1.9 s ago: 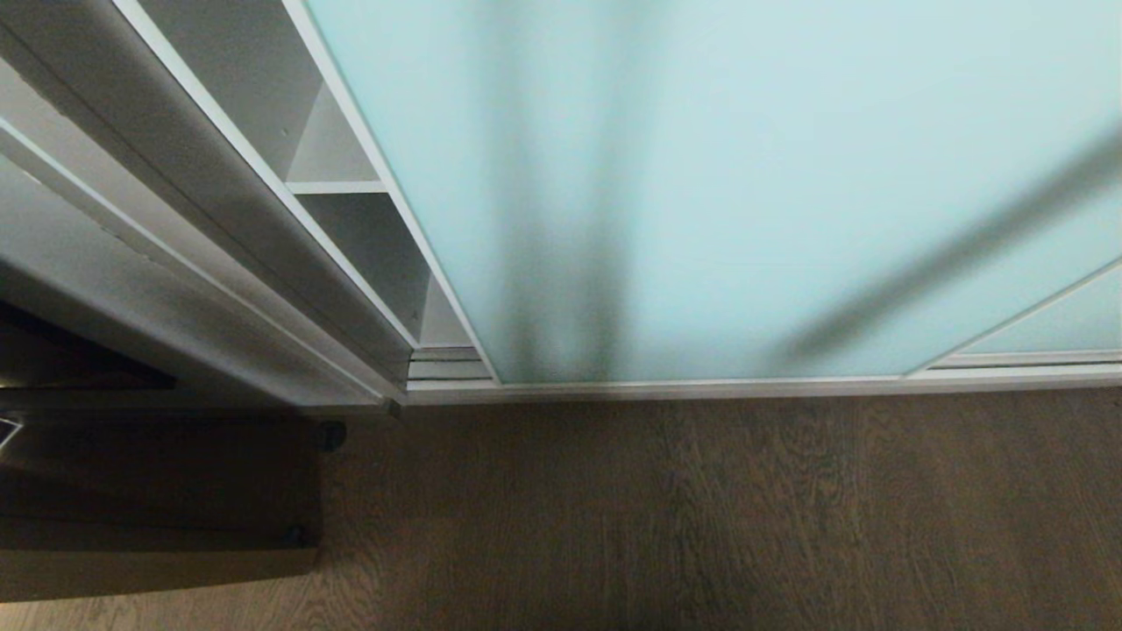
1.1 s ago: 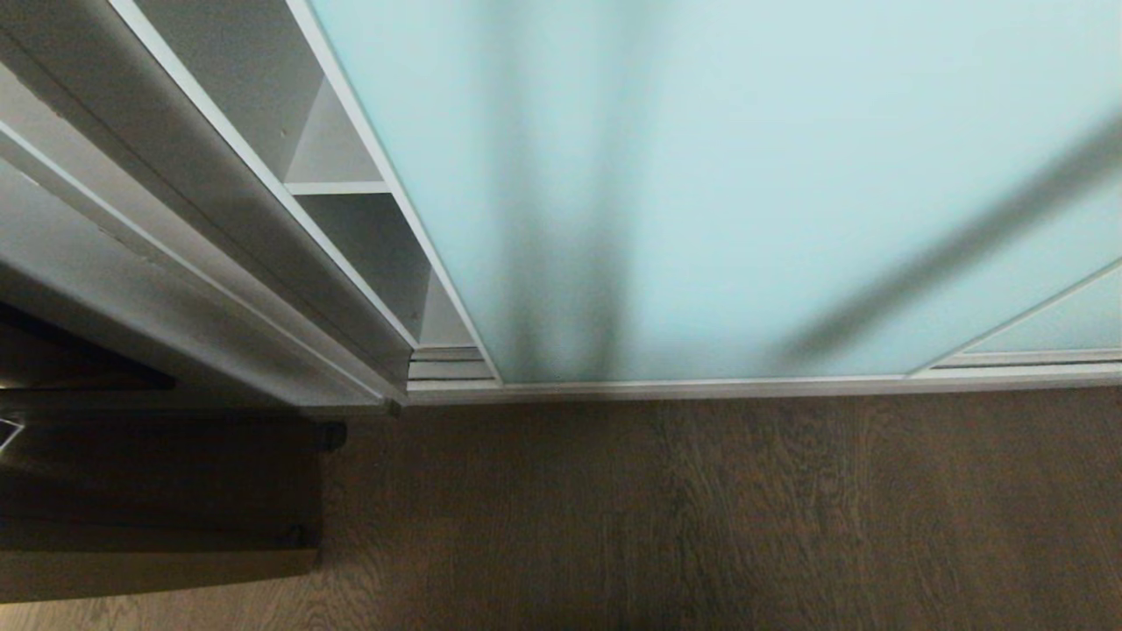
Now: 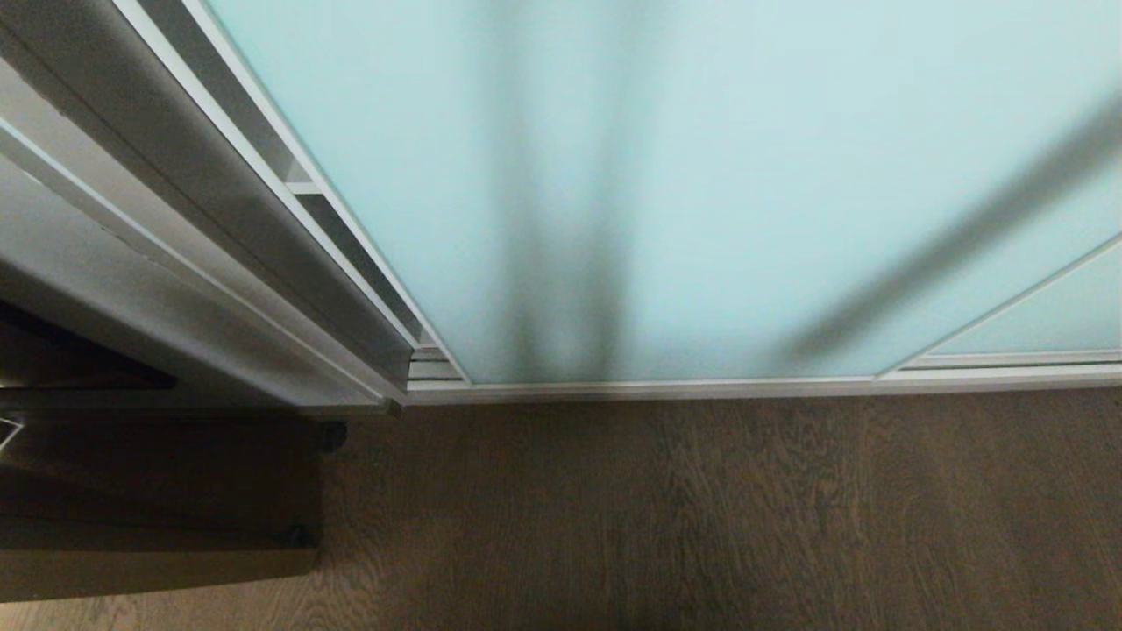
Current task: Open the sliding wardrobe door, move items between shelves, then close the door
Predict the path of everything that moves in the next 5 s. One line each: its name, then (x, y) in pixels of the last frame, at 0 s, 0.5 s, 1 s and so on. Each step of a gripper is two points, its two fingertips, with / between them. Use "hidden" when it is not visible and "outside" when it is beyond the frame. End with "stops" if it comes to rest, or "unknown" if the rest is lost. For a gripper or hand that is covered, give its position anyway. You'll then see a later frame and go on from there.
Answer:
light blue sliding wardrobe door: (703, 168) (698, 168) (698, 168) (698, 168) (698, 168) (697, 168) (679, 167) (656, 165) (631, 164) (606, 162) (597, 161)
robot's right gripper: outside outside outside outside outside outside outside outside outside (1120, 158)/(1120, 159) (1110, 157)/(1111, 158)

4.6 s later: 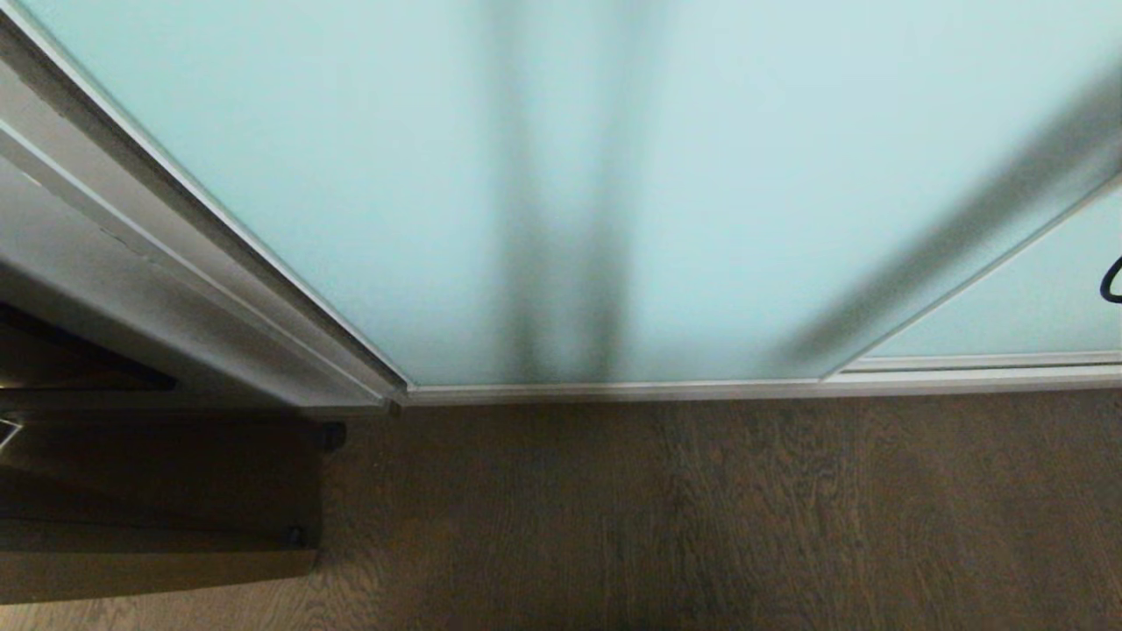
robot's right gripper: (1120, 159)/(1120, 160) (1108, 157)/(1108, 158) (1104, 163)/(1104, 164) (1104, 168)/(1104, 169) outside outside outside outside outside outside outside

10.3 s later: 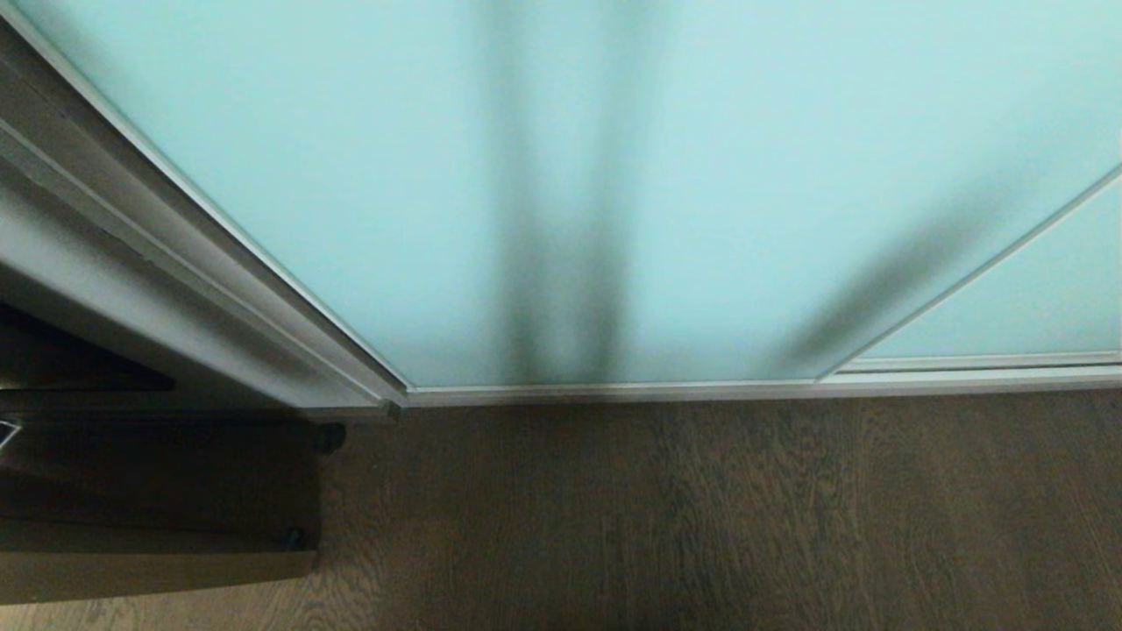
light blue sliding wardrobe door: (600, 161) (600, 161) (600, 161) (624, 164) (649, 166) (680, 168) (731, 172) (774, 178) (812, 182) (850, 186) (892, 194)
robot's left gripper: outside outside outside (43, 25)/(46, 25) (82, 18)/(84, 17) (164, 26)/(166, 26) (260, 50)/(262, 50) (344, 75)/(346, 75) (463, 93)/(465, 93) (561, 122)/(563, 122) (601, 140)/(603, 140)

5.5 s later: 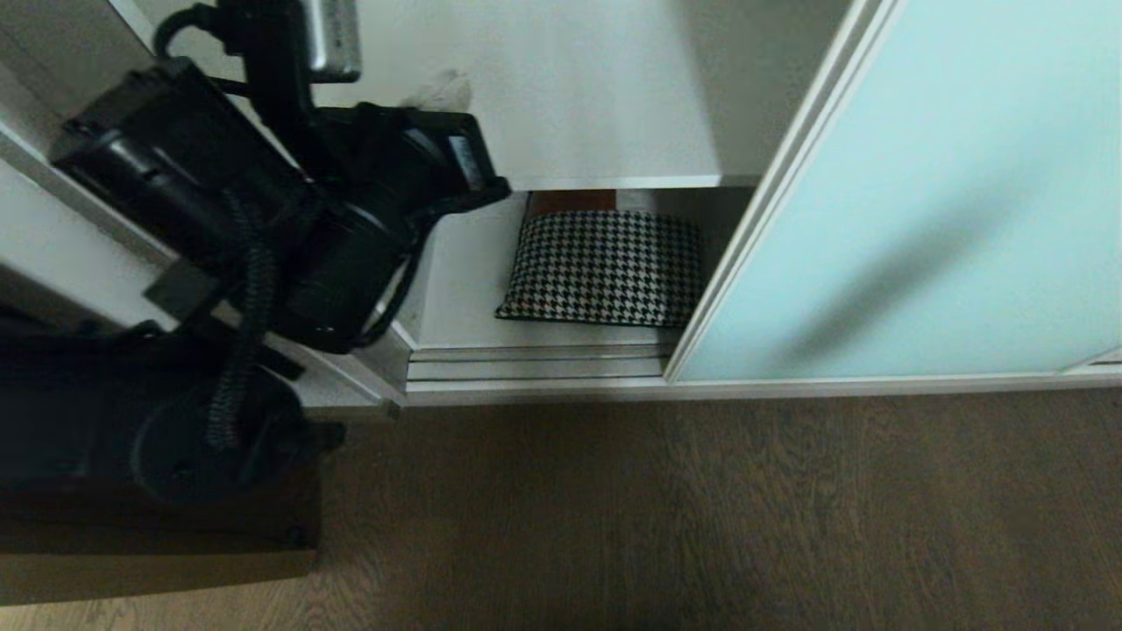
light blue sliding wardrobe door: (940, 207) (974, 224) (997, 239) (1012, 256) (1016, 271) (1018, 280) (1019, 284) (1019, 284) (1019, 284) (1018, 288) (1017, 349)
robot's left gripper: (450, 73)/(452, 73) (134, 75)/(137, 74) outside outside outside outside stops

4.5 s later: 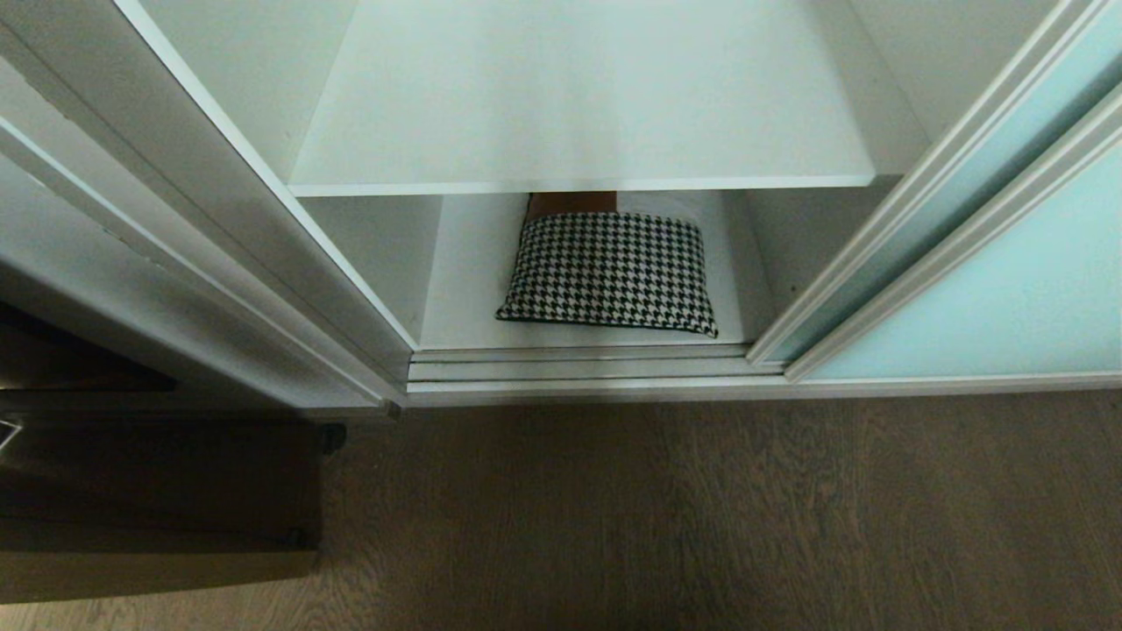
light blue sliding wardrobe door: (1019, 284) (1017, 345) (1019, 401) stops

